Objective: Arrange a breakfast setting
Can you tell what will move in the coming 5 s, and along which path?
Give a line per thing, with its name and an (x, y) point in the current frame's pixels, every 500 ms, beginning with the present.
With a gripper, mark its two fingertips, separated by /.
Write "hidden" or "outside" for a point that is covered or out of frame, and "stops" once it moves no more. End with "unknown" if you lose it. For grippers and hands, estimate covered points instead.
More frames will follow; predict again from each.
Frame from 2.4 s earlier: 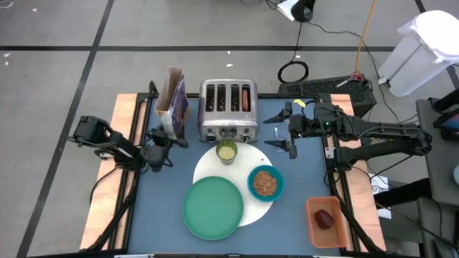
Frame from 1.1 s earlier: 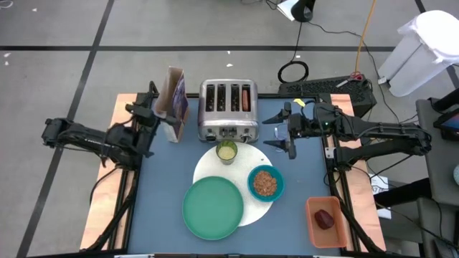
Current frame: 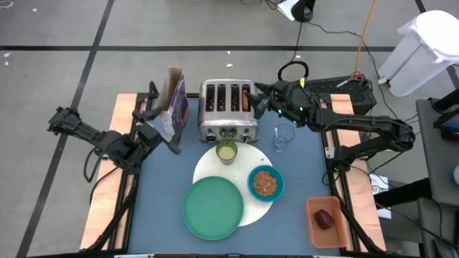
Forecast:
robot's right gripper: (245, 91)/(255, 83) (242, 86)/(254, 81) (242, 91)/(254, 87) (243, 97)/(255, 93) (241, 96)/(250, 93) (238, 91)/(246, 87) (245, 91)/(253, 87) (244, 95)/(252, 91) (239, 100)/(246, 96) (242, 99)/(250, 95) (244, 98)/(248, 96)

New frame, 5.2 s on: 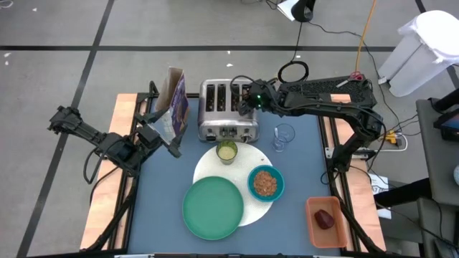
robot's right gripper: (244, 97)/(246, 95) (244, 95)/(245, 95) (242, 98)/(244, 97) (240, 94)/(245, 91) (245, 61)/(251, 57) (238, 24)/(243, 21) (247, 74)/(254, 70) (244, 86)/(250, 83) (243, 90)/(250, 87) (242, 98)/(249, 95) (246, 96)/(248, 95)

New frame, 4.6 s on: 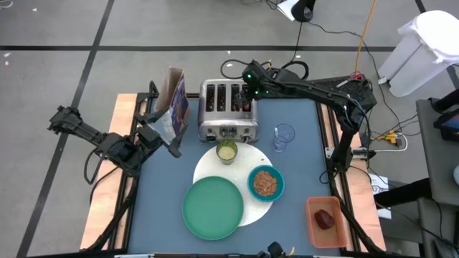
brown bagel half: (245, 101) (246, 100) (246, 100) (245, 96) (243, 91) (241, 88) (238, 95) (232, 115) (223, 152) (219, 189) (225, 193)
robot's left gripper: (170, 108)/(188, 125) (170, 108)/(188, 125) (170, 108)/(188, 125) (170, 108)/(188, 125) (170, 107)/(188, 123) (172, 104)/(189, 114) (191, 112)/(207, 124) (194, 121)/(210, 137) (191, 131)/(205, 150) stops
robot's right gripper: (243, 98)/(249, 95) (246, 96)/(248, 95) (245, 94)/(246, 94) (250, 84)/(251, 83) (252, 78)/(253, 78) (247, 82)/(248, 81) (244, 87)/(245, 86) (236, 106)/(237, 105) (227, 145)/(227, 144) (225, 179)/(225, 178) (230, 184)/(230, 183)

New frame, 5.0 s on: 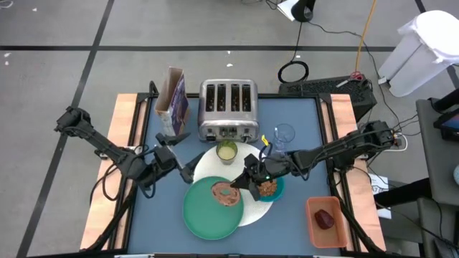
brown bagel half: (225, 193) (223, 192) (221, 190) (219, 188) (218, 185) (217, 184) (218, 184) (218, 191) (213, 201) (209, 202) (211, 206)
robot's left gripper: (191, 133)/(204, 152) (197, 156)/(204, 176) (206, 166)/(211, 185) (207, 166)/(212, 184) (209, 170)/(212, 187) (210, 175)/(211, 181) (210, 177)/(211, 180) (210, 185)/(210, 189) (205, 194)/(205, 197) (201, 195)/(201, 197) (205, 204)/(206, 205)
robot's right gripper: (230, 184)/(230, 183) (229, 184)/(229, 183) (228, 183)/(228, 182) (227, 179)/(227, 178) (226, 176)/(226, 175) (226, 176)/(226, 175) (226, 176)/(226, 175) (229, 179)/(227, 170) (252, 171)/(249, 159) (266, 171)/(261, 160) (269, 179)/(264, 168)

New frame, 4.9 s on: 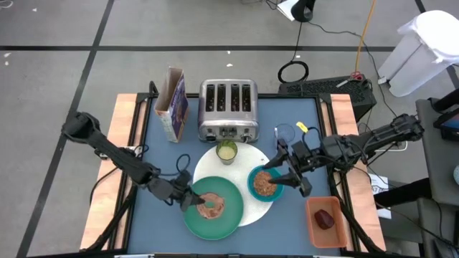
robot's left gripper: (203, 200)/(204, 202) (207, 202)/(208, 203) (207, 199)/(209, 202) (205, 197)/(209, 203) (204, 196)/(208, 203) (204, 190)/(207, 197) (210, 179)/(212, 189) (212, 172)/(215, 181) stops
robot's right gripper: (269, 179)/(263, 167) (269, 179)/(264, 168) (269, 179)/(264, 168) (269, 179)/(264, 168) (269, 179)/(264, 168) (270, 180)/(265, 168) (274, 178)/(268, 166) (275, 179)/(268, 165) (294, 194)/(278, 179) (297, 203)/(291, 194) (313, 212)/(315, 202)

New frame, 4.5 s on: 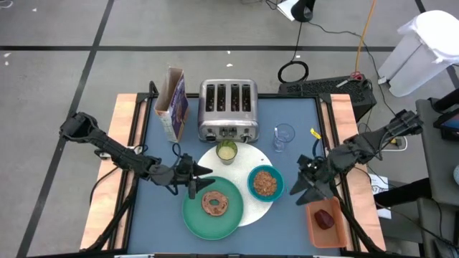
robot's right gripper: (297, 203)/(291, 194) (313, 212)/(315, 202) (322, 222)/(330, 209) (322, 222)/(331, 209) (323, 223)/(333, 210) (321, 223)/(331, 210) (320, 228)/(327, 214) (319, 228)/(327, 214) (316, 242)/(321, 229) (315, 244)/(320, 231) (317, 243)/(321, 234)

